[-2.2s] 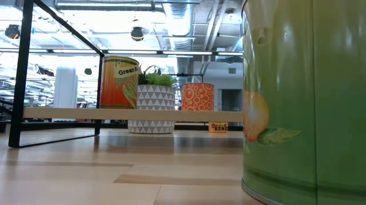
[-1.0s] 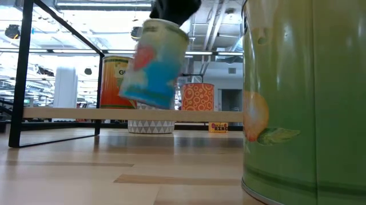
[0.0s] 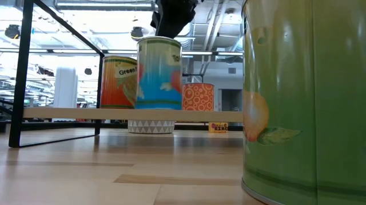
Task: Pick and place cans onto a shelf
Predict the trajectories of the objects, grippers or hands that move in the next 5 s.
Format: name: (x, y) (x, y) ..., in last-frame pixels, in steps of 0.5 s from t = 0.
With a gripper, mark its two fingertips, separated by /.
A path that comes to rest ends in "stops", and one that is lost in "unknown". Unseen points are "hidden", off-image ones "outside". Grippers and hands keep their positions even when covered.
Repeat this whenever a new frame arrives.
blue tomatoes can: (159, 73) (158, 73) (150, 73) (111, 71) (103, 70) (99, 70) (91, 69) stops
robot's right gripper: (153, 48)/(152, 51) (189, 16)/(185, 24) (195, 62)/(193, 65) (172, 56)/(171, 60) (134, 27)/(135, 34) (135, 59)/(136, 63) (115, 50)/(118, 55) (162, 58)/(161, 59) (147, 65)/(148, 66) (136, 59)/(138, 60) (142, 63)/(144, 64)

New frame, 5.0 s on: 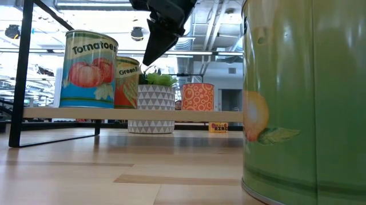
tall green pears can: (313, 98) (313, 98) (313, 98) (313, 98) (313, 98) (313, 98) (313, 98) (316, 97) (295, 73) (232, 27) (170, 33)
robot's left gripper: outside outside (56, 3)/(51, 1) outside stops
robot's right gripper: (142, 63)/(144, 64) (138, 70)/(139, 71) (218, 43)/(216, 46) outside/(294, 1) (283, 27)/(264, 41) outside/(259, 16) (292, 6)/(263, 35) (299, 29)/(269, 55) (266, 46)/(263, 49) outside (169, 8)/(169, 9)

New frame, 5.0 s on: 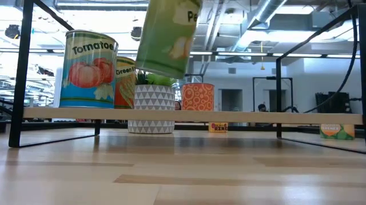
tall green pears can: (170, 33) (159, 48) (161, 61) (160, 61) (157, 58) (158, 62) (162, 67) (164, 70) (161, 70) (152, 70) (146, 70)
robot's right gripper: (169, 8)/(169, 9) (159, 28)/(159, 29) (161, 38)/(161, 38) (162, 41)/(162, 42) (161, 34)/(161, 35) (159, 36)/(159, 38) (160, 35)/(161, 39) (155, 29)/(156, 34) (201, 46)/(199, 50) (175, 52)/(175, 56) (177, 55)/(177, 58)

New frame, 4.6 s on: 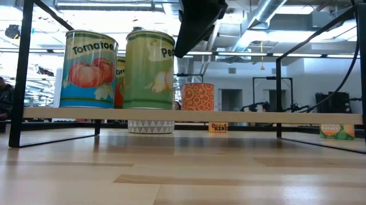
blue tomatoes can: (89, 69) (89, 69) (89, 69) (89, 69) (89, 69) (89, 69) (89, 69) (93, 70) (96, 72) stops
orange green beans can: (116, 83) (116, 83) (116, 83) (116, 83) (116, 83) (116, 83) (116, 83) (119, 84) (122, 84) stops
light blue salmon can: hidden hidden hidden hidden hidden hidden hidden hidden hidden (252, 18) (253, 73)
wooden shelf with black frame: (192, 100) (192, 100) (192, 100) (192, 100) (192, 100) (192, 100) (192, 100) (195, 100) (199, 100) stops
robot's left gripper: outside outside (0, 3)/outside outside outside outside outside (127, 41)/(127, 41) outside (248, 17)/(248, 17) (256, 59)/(256, 59)
robot's right gripper: (174, 53)/(175, 56) (194, 63)/(194, 65) (330, 54)/(322, 57) outside (347, 48)/(338, 49) (336, 51)/(328, 52) (339, 50)/(331, 52) outside outside outside outside

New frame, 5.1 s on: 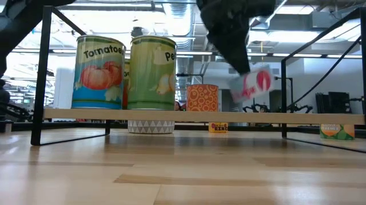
light blue salmon can: (252, 84) (239, 91) (246, 97) (246, 103) (251, 105) stops
robot's left gripper: (248, 73)/(248, 73) (237, 79)/(237, 79) (244, 81)/(244, 81) (258, 73)/(258, 74) outside outside (97, 34)/(96, 33) (109, 32)/(109, 31) (111, 33)/(110, 33) (109, 35)/(109, 34) (107, 36)/(106, 35)
robot's right gripper: outside outside outside outside outside outside outside (235, 4)/(236, 5) (213, 62)/(214, 62) (209, 102)/(210, 103) (214, 112)/(215, 113)

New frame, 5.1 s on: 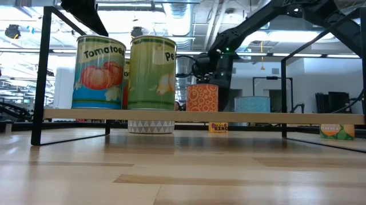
yellow pineapple rings can: (218, 127) (218, 127) (220, 128) (224, 110) (237, 69) (258, 57) (276, 71) (276, 82) (270, 86) (273, 99) (274, 101)
robot's right gripper: (215, 115)/(215, 116) (215, 123)/(215, 124) (218, 124)/(218, 124) (222, 105)/(222, 105) (231, 53)/(231, 53) (265, 43)/(265, 43) (279, 61)/(279, 61) (285, 74)/(284, 74) (277, 74)/(276, 74) (282, 90)/(281, 91) (274, 89)/(271, 90)

